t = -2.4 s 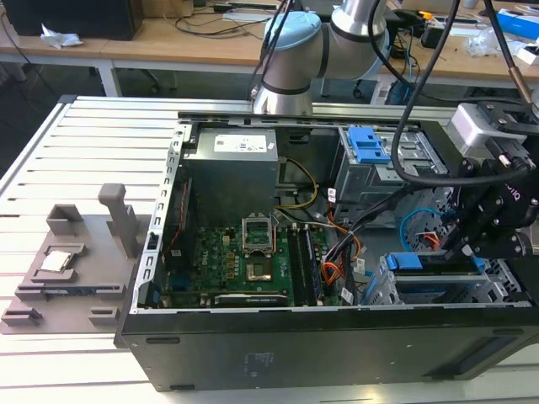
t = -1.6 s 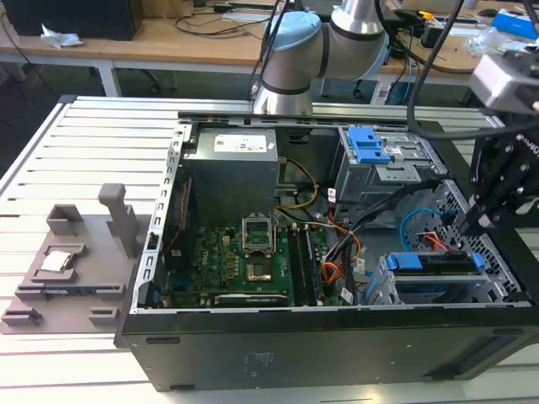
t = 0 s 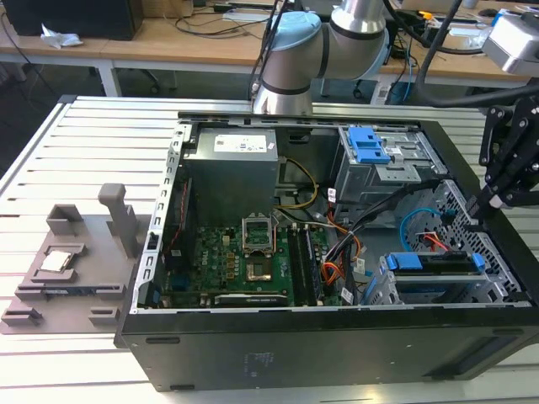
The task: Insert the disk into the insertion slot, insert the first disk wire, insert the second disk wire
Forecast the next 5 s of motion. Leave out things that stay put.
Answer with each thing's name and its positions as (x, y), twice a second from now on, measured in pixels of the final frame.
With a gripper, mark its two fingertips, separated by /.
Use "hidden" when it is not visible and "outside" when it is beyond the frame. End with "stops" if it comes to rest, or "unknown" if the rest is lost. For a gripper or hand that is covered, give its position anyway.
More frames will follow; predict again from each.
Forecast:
gripper: (475, 212)/(476, 212) (472, 205)/(480, 219) (470, 207)/(480, 222) (457, 204)/(467, 218) (441, 202)/(451, 215) (436, 207)/(447, 220) (437, 208)/(446, 220) (440, 212)/(443, 216) (443, 220)/(447, 224) (446, 233)/(449, 238) (443, 235)/(446, 240)

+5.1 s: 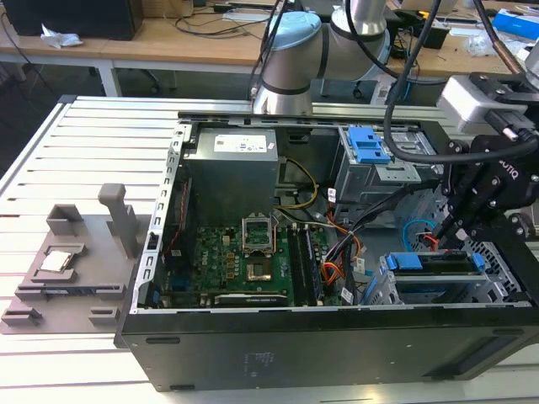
gripper: (441, 237)/(444, 242) (436, 244)/(438, 249) (434, 247)/(437, 252) (435, 247)/(437, 251) (436, 246)/(438, 251) (436, 247)/(438, 251) (435, 248)/(438, 252) (436, 250)/(438, 255) (435, 252)/(437, 257) (434, 252)/(437, 257) (442, 238)/(447, 248)

